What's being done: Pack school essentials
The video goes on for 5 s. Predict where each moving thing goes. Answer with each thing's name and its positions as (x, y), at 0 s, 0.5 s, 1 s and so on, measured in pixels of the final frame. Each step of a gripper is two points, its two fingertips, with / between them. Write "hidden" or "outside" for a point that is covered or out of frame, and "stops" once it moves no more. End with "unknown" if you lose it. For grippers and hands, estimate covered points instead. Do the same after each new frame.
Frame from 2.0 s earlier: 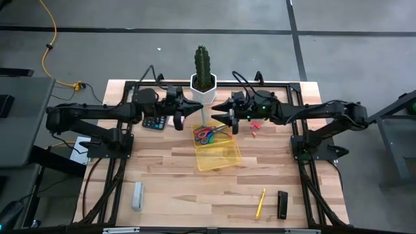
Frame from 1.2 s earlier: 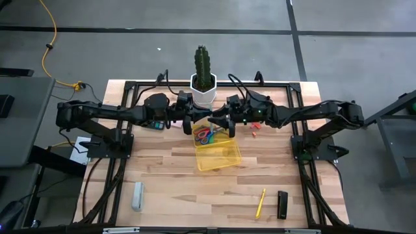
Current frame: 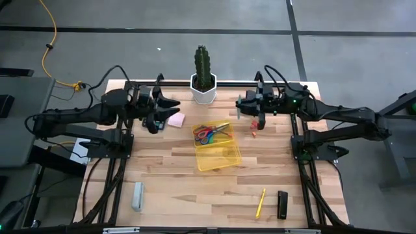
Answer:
light blue pen: (239, 107) (229, 111) (217, 124) (216, 130) stops
robot's right gripper: (236, 104)/(236, 104) (229, 105)/(229, 105) (213, 126)/(213, 125) (212, 134)/(212, 132) (213, 135)/(213, 130) (232, 132)/(233, 125) (234, 121)/(234, 114) (234, 120)/(234, 113) (240, 127)/(243, 122) (254, 138)/(259, 134) (252, 138)/(257, 134)

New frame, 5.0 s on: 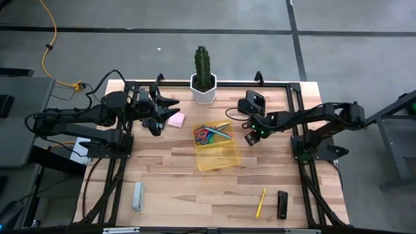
small orange eraser: hidden hidden hidden (244, 125) (234, 117) (234, 118) (233, 118) (233, 118) (232, 119) (228, 124) hidden
robot's right gripper: (252, 138)/(257, 134) (251, 136)/(256, 133) (255, 134)/(256, 134) (242, 124)/(242, 124) (233, 117)/(233, 117) (233, 119)/(233, 119) (233, 119)/(233, 119) (233, 119)/(233, 119) (233, 119)/(233, 119) (225, 128)/(225, 128) (221, 135)/(221, 135)

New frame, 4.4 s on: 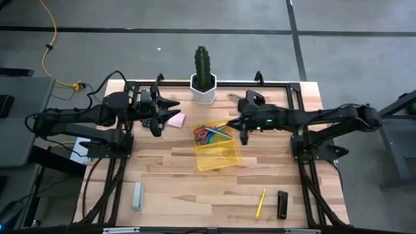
small orange eraser: (228, 124) hidden hidden hidden (215, 140) stops
robot's left gripper: (180, 103)/(180, 110) (180, 103)/(180, 110) (180, 103)/(180, 110) (180, 103)/(180, 110) (180, 103)/(180, 110) (180, 103)/(181, 109) (180, 103)/(181, 109) (180, 103)/(180, 109) (178, 99)/(182, 104) (179, 115)/(183, 118) (179, 119)/(184, 122)
robot's right gripper: (227, 124)/(227, 124) (222, 136)/(222, 136) (221, 134)/(221, 134) (219, 136)/(221, 133) (219, 128)/(222, 121) (233, 117)/(233, 109) (236, 116)/(236, 107) (236, 118)/(236, 108) stops

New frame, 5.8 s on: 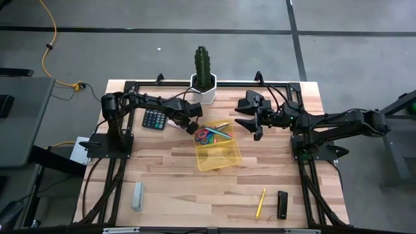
pink sticky note pad: (176, 120) (179, 118) (183, 118) (184, 118) (184, 118) (184, 118) (184, 118) (186, 120) (190, 107) (201, 113) (211, 119)
robot's left gripper: (180, 122)/(182, 123) (183, 121)/(183, 121) (181, 105)/(181, 105) (179, 102)/(180, 103) (177, 99)/(183, 103) (178, 111)/(185, 116) (180, 115)/(186, 119) (182, 115)/(182, 115) (185, 102)/(185, 102) (190, 99)/(190, 99) (201, 116)/(201, 116)

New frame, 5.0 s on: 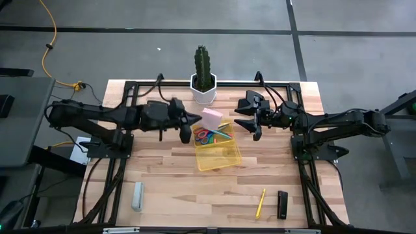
pink sticky note pad: (211, 119) (215, 122) (219, 124) (221, 130) (221, 134) stops
robot's left gripper: (201, 116)/(201, 116) (202, 114)/(202, 114) (211, 121)/(211, 121) (216, 129)/(216, 129) (216, 133)/(217, 133) (213, 122)/(219, 124) (194, 99)/(196, 107) (180, 112)/(179, 121) stops
robot's right gripper: (234, 120)/(234, 111) (234, 120)/(234, 111) (234, 120)/(234, 111) (234, 119)/(234, 110) (234, 119)/(234, 110) (234, 119)/(234, 110) (234, 119)/(234, 110) (234, 119)/(234, 110) (234, 119)/(234, 110) (232, 114)/(234, 106) (251, 124)/(259, 119)

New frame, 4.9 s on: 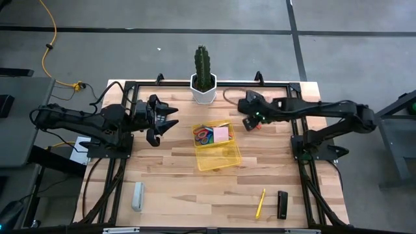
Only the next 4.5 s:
red rectangular eraser: (257, 125) (257, 125) (257, 125) (256, 125) (254, 125) (252, 125) (236, 112) (236, 107) (228, 116) hidden
robot's right gripper: (248, 119)/(255, 114) (254, 128)/(260, 123) (256, 131)/(261, 125) (257, 129)/(260, 125) (258, 128)/(260, 126) (254, 130)/(255, 129) (236, 116)/(236, 114) (236, 112)/(236, 111) (229, 120)/(229, 118) (224, 126)/(224, 123)

